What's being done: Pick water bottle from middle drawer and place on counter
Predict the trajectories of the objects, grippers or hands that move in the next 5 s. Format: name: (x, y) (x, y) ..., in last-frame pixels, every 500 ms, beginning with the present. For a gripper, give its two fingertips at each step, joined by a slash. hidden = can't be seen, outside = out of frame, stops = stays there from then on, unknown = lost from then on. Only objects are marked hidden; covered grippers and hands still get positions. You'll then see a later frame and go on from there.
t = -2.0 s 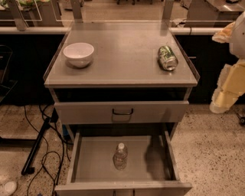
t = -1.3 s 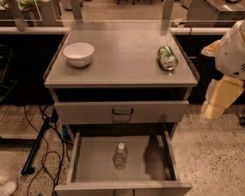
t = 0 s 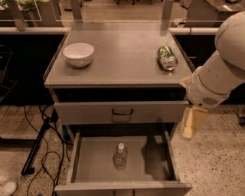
robot gripper with yellow fingers: (186, 138)/(180, 82) (185, 140)/(179, 85) (179, 146)/(174, 93) (170, 154)/(167, 102) (162, 162)/(160, 111) (158, 164)/(158, 117) (155, 165)/(155, 121) (152, 168)/(153, 125) (146, 171)/(149, 130) (140, 172)/(144, 134) (133, 173)/(140, 137)

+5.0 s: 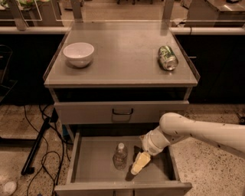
robot gripper with yellow fingers: (133, 173)/(140, 137) (132, 174)/(139, 138) (130, 172)/(137, 138) (127, 171)/(135, 138) (125, 173)/(132, 140) (122, 175)/(130, 142) (120, 176)/(127, 143) (117, 171)/(124, 145) (115, 165)/(120, 150) (116, 163)/(120, 151) (116, 161)/(120, 151)

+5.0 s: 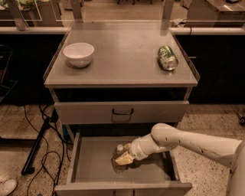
clear plastic water bottle: (120, 159) (122, 159) (130, 161) (129, 156) (128, 147) (128, 138) (129, 135) (134, 125) (136, 119) (138, 113) (142, 100)
robot gripper with yellow fingers: (116, 161)/(120, 151) (119, 161)/(122, 151) (126, 163)/(129, 152) (124, 159)/(128, 148) (123, 149)/(127, 139) (123, 141)/(127, 129) (124, 138)/(129, 126) (129, 127)/(133, 115) (131, 122)/(136, 109) (133, 116)/(138, 103) (137, 103)/(141, 89)

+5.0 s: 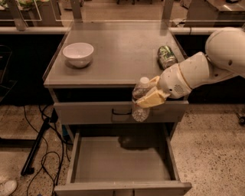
clear plastic water bottle: (142, 100) (146, 95) (154, 78) (154, 73) (155, 57) (156, 57) (149, 45) (149, 35) (144, 33) (139, 32) (132, 34)
robot gripper with yellow fingers: (137, 103)/(141, 89) (141, 98)/(146, 85) (149, 82)/(153, 67) (150, 76)/(154, 62) (152, 59)/(157, 45) (152, 58)/(157, 45) (146, 44)/(150, 33) (146, 35)/(150, 23) (140, 33)/(145, 21) (135, 32)/(139, 20) (127, 34)/(132, 23)

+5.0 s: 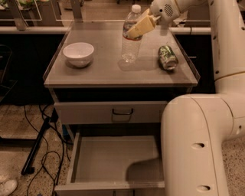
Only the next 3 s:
clear plastic water bottle: (132, 34) (129, 39) (126, 43) (124, 46) stops
robot gripper with yellow fingers: (127, 34)/(132, 23) (124, 38)/(128, 28) (121, 42)/(125, 32) (119, 46)/(123, 36) (118, 47)/(123, 37) stops

